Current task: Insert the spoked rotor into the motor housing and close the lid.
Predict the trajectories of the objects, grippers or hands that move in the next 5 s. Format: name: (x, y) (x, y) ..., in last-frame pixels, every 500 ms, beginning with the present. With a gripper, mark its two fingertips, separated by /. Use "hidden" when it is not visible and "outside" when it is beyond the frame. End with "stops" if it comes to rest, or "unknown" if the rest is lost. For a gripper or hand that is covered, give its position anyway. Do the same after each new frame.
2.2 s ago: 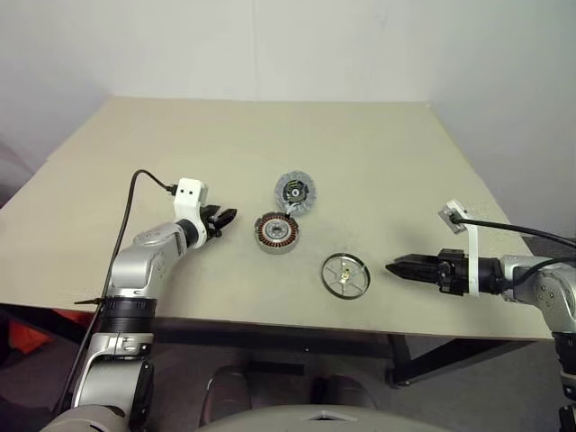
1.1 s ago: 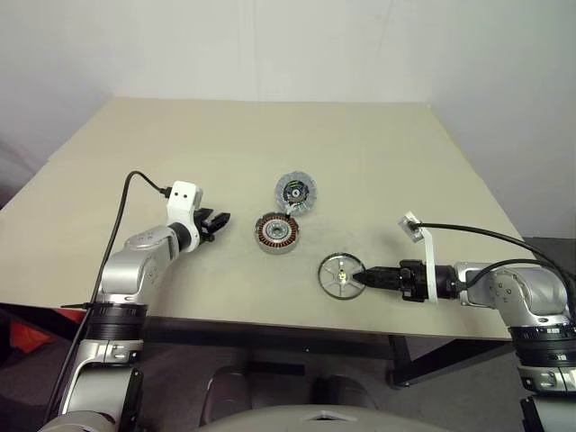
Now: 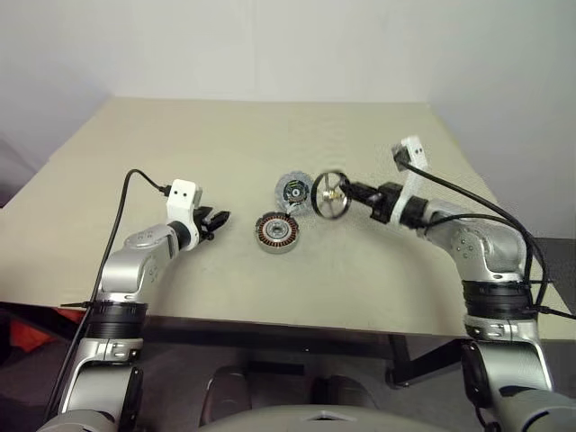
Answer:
spoked rotor: (331, 194) (330, 138) (334, 106) (325, 114) (313, 120) (313, 124) (312, 129) (312, 127) (315, 123) (309, 131) (306, 135)
left gripper: (213, 208)/(230, 212) (248, 183)/(257, 186) (271, 154)/(274, 163) (271, 138)/(275, 158) (281, 143)/(289, 164) (291, 164)/(299, 179) (302, 179)/(309, 188) (298, 171)/(309, 183) (296, 162)/(311, 174) (293, 157)/(305, 168) (293, 150)/(304, 162)
right gripper: (340, 185)/(342, 190) (335, 138)/(333, 144) (330, 116)/(326, 121) (315, 128)/(311, 133) (305, 133)/(301, 138) (307, 136)/(303, 141) (307, 140)/(303, 145) (307, 137)/(302, 142) (308, 133)/(303, 139) (304, 138)/(299, 144) (302, 140)/(298, 146)

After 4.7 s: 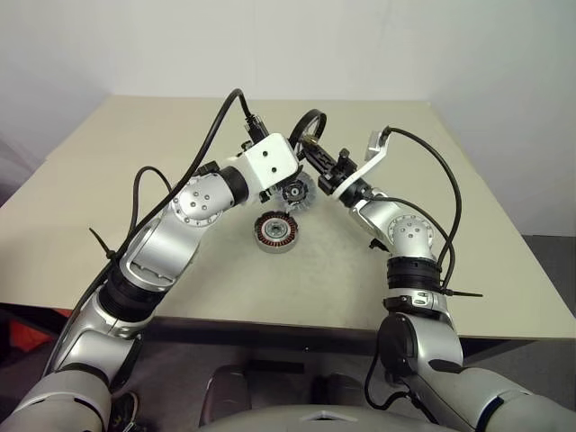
spoked rotor: (306, 135) (306, 135) (305, 135) (305, 135) (310, 134) (312, 136) (304, 139) (280, 160) (267, 188) (270, 214) (272, 216)
left gripper: (292, 154)/(303, 166) (293, 148)/(304, 160) (286, 123)/(313, 166) (287, 130)/(314, 167) (297, 139)/(306, 152) (300, 139)/(304, 148) (295, 139)/(299, 148) (272, 158)/(275, 168) (259, 183)/(261, 193) (261, 207)/(263, 217) (264, 209)/(265, 220)
right gripper: (302, 140)/(298, 146) (302, 140)/(298, 146) (301, 140)/(297, 146) (301, 140)/(297, 146) (302, 141)/(298, 147) (304, 142)/(299, 147) (296, 149)/(293, 154) (313, 157)/(312, 161) (360, 135)/(359, 138) (393, 110)/(390, 113) (391, 109)/(387, 112)

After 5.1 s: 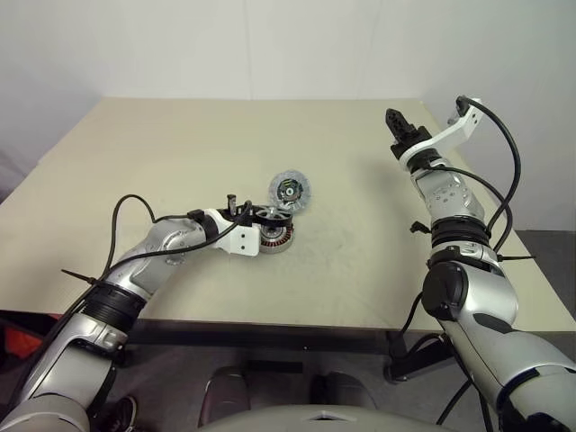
spoked rotor: (272, 216) (270, 218) (271, 225) stops
left gripper: (265, 209)/(265, 220) (263, 211)/(264, 221) (254, 202)/(256, 225) (232, 185)/(239, 202) (231, 177)/(246, 181) (228, 198)/(238, 201) (224, 219)/(230, 221) (221, 224)/(226, 226) (221, 220)/(225, 222) (223, 217)/(227, 219) (227, 214)/(231, 216)
right gripper: (391, 109)/(387, 112) (389, 109)/(385, 112) (389, 109)/(385, 112) (376, 129)/(376, 129) (321, 209)/(333, 200) (300, 214)/(308, 208) (278, 219)/(282, 215) (272, 219)/(275, 216) (278, 212)/(281, 209) (288, 209)/(289, 197) (292, 245)/(288, 214)

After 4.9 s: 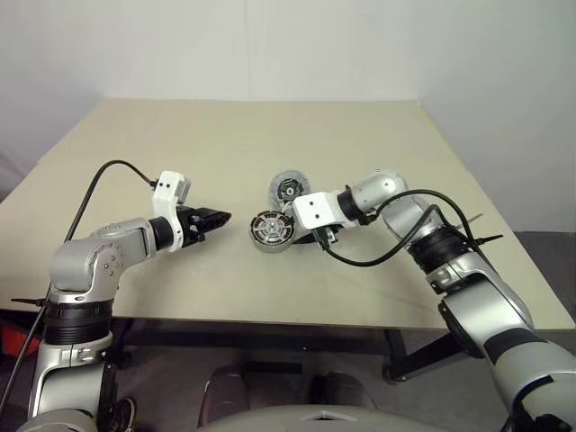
spoked rotor: (272, 228) (269, 228) (266, 229) (262, 227) (265, 220) (274, 215) (284, 221) (257, 227) (246, 234) stops
motor housing with copper coils: (272, 231) (270, 231) (266, 232) (262, 230) (264, 224) (272, 217) (280, 224) (254, 232) (245, 237) stops
round gray motor lid: (290, 191) (288, 191) (284, 191) (278, 190) (294, 193) (306, 202) (317, 213) (294, 220) (287, 224) stops
left gripper: (228, 213)/(231, 215) (227, 215)/(231, 217) (227, 216)/(231, 218) (229, 220)/(232, 221) (228, 220)/(231, 222) (227, 224)/(231, 225) (227, 226)/(230, 228) (225, 227)/(229, 228) (224, 225)/(228, 228) (225, 225)/(228, 227) (219, 219)/(230, 225)
right gripper: (292, 243)/(289, 213) (293, 250)/(285, 215) (293, 247)/(282, 217) (280, 247)/(272, 215) (281, 243)/(275, 210) (284, 233)/(276, 201) (288, 240)/(284, 207) (256, 248)/(253, 213) (246, 251)/(244, 216) (233, 228)/(243, 195) (306, 181)/(319, 165)

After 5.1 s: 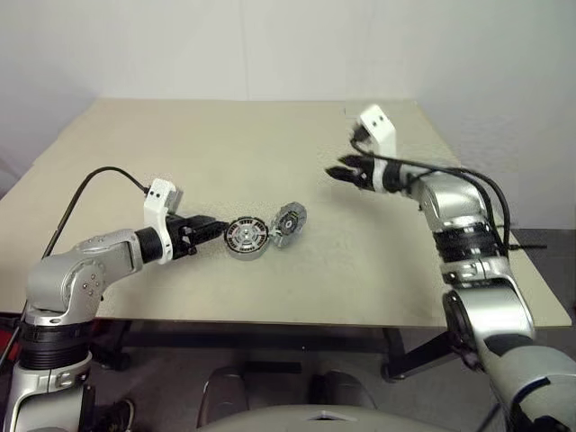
round gray motor lid: (289, 224) (286, 223) (272, 219) (242, 235) stops
left gripper: (217, 218)/(230, 224) (207, 225)/(220, 231) (202, 230)/(215, 237) (202, 229)/(215, 235) (199, 222)/(213, 228) (193, 217)/(206, 225) (184, 221)/(198, 228) (186, 220)/(198, 227) (184, 220)/(198, 228) (174, 215)/(187, 221) (164, 210)/(179, 215)
right gripper: (325, 170)/(337, 159) (305, 218)/(309, 215) (277, 219)/(280, 216) (248, 229)/(252, 226) (249, 224)/(253, 221) (243, 219)/(247, 216) (234, 238)/(241, 223) (230, 240)/(240, 220) (226, 246)/(243, 216) (226, 242)/(243, 214) (226, 241)/(242, 213)

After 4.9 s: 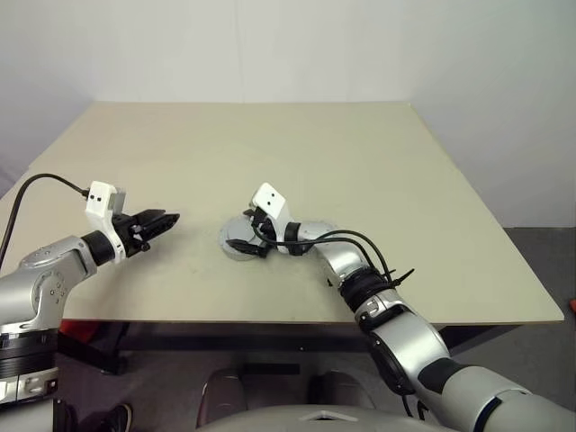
motor housing with copper coils: (241, 239) (242, 239) (242, 239) (248, 239) (252, 238) (252, 238) (253, 238) (253, 238) (254, 238) (257, 239) (262, 238)
round gray motor lid: (241, 235) (242, 234) (242, 234) (248, 233) (252, 232) (252, 232) (253, 232) (253, 233) (254, 233) (257, 233) (262, 232)
left gripper: (166, 211)/(180, 215) (159, 209)/(174, 212) (158, 209)/(173, 212) (158, 211)/(173, 214) (203, 197)/(214, 197) (244, 212)/(252, 215) (238, 222)/(244, 226) stops
right gripper: (226, 241)/(242, 212) (226, 239)/(240, 214) (227, 239)/(240, 214) (232, 239)/(245, 215) (236, 239)/(248, 215) (235, 240)/(248, 215) (236, 239)/(248, 215) (237, 240)/(251, 214) (239, 240)/(254, 213) (244, 240)/(259, 210) (255, 213)/(272, 190)

